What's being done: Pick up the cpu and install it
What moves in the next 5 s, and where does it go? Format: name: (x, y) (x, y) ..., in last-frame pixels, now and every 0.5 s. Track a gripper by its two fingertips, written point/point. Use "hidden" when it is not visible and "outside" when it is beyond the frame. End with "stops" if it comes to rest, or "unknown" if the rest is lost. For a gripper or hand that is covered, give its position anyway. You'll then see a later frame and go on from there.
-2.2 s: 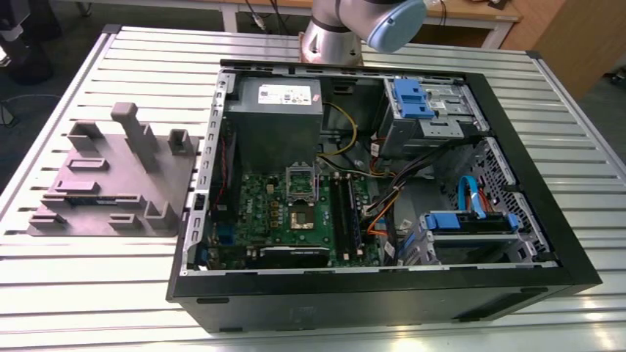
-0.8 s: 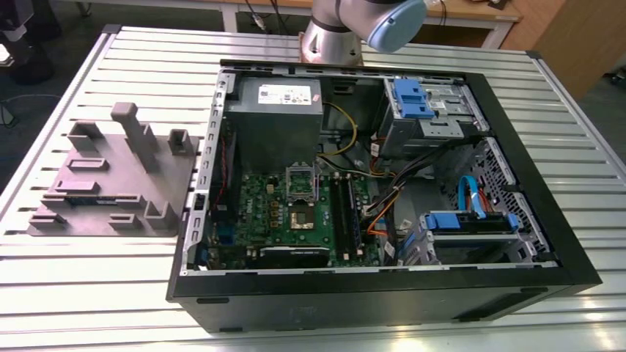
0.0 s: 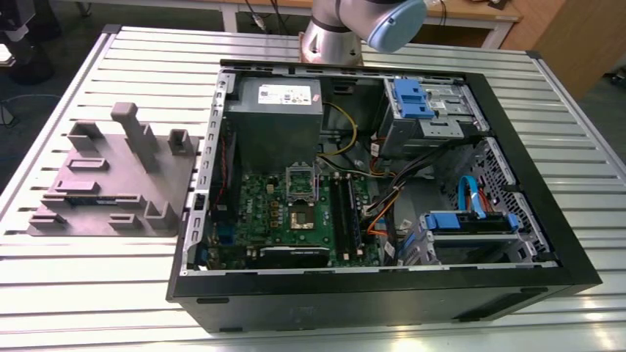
square silver CPU: (1, 56) (7, 56) (9, 56) (11, 56) (14, 56) (18, 56) (23, 57) (26, 57) (28, 57) stops
gripper: (30, 71)/outside (38, 71)/(2, 70) (41, 72)/(5, 70) (42, 72)/(7, 70) (45, 72)/(10, 70) (50, 72)/(14, 70) (53, 72)/(18, 70) (56, 72)/(21, 70) (58, 72)/(23, 70) stops

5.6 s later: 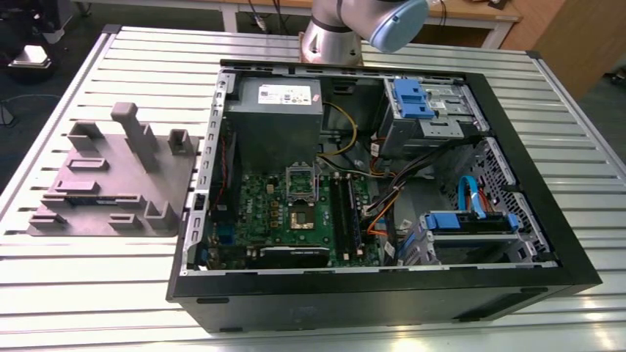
square silver CPU: (33, 57) (34, 57) (36, 57) (37, 57) (37, 57) (39, 57) (40, 57) (42, 58) (43, 58) (46, 58) (51, 58)

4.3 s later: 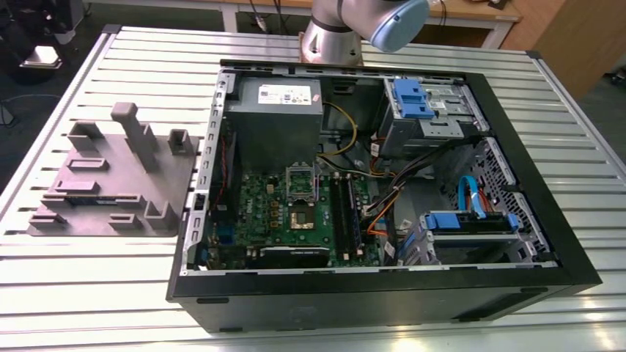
square silver CPU: (44, 58) (49, 58) (54, 58) (54, 58) (55, 58) (58, 58) (58, 58) (60, 58) (61, 58) stops
gripper: (73, 72)/(38, 70) (74, 72)/(39, 70) (81, 72)/(46, 71) (82, 72)/(47, 71) (83, 72)/(48, 71) (85, 72)/(50, 71) (86, 72)/(51, 71) (86, 72)/(51, 71) (89, 72)/(54, 71) stops

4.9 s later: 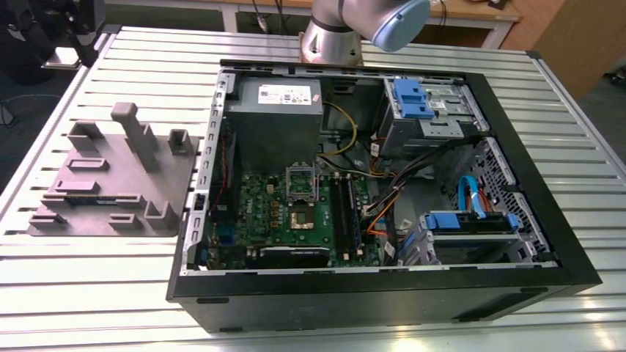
square silver CPU: (66, 59) (67, 59) (68, 59) (70, 59) (76, 59) (80, 60) (82, 60) (85, 61) stops
gripper: (92, 72)/(57, 71) (95, 72)/(60, 71) (95, 73)/(60, 72) (96, 74)/(61, 72) (99, 74)/(64, 72) (106, 74)/(71, 72) (110, 74)/(75, 72) stops

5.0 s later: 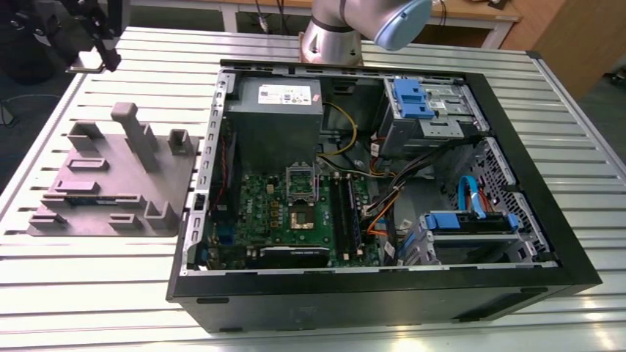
square silver CPU: (89, 62) (90, 62) (92, 62) (93, 62) (95, 62) (97, 62) (99, 62) (100, 62) stops
gripper: (114, 76)/(79, 74) (116, 76)/(81, 74) (117, 76)/(82, 74) (118, 76)/(83, 74) (120, 76)/(85, 74) (122, 76)/(87, 74) (124, 76)/(89, 74) (125, 76)/(90, 74) stops

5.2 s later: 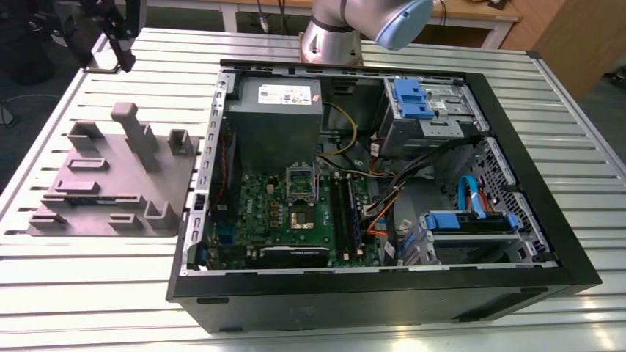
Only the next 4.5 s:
square silver CPU: (105, 62) (106, 62) (107, 62) (108, 62) (109, 62) (110, 62) (116, 62) (120, 62) stops
gripper: (129, 76)/(94, 74) (130, 76)/(96, 74) (131, 76)/(97, 74) (132, 76)/(98, 74) (134, 76)/(99, 74) (135, 76)/(100, 74) (136, 76)/(101, 74) (143, 76)/(109, 75) stops

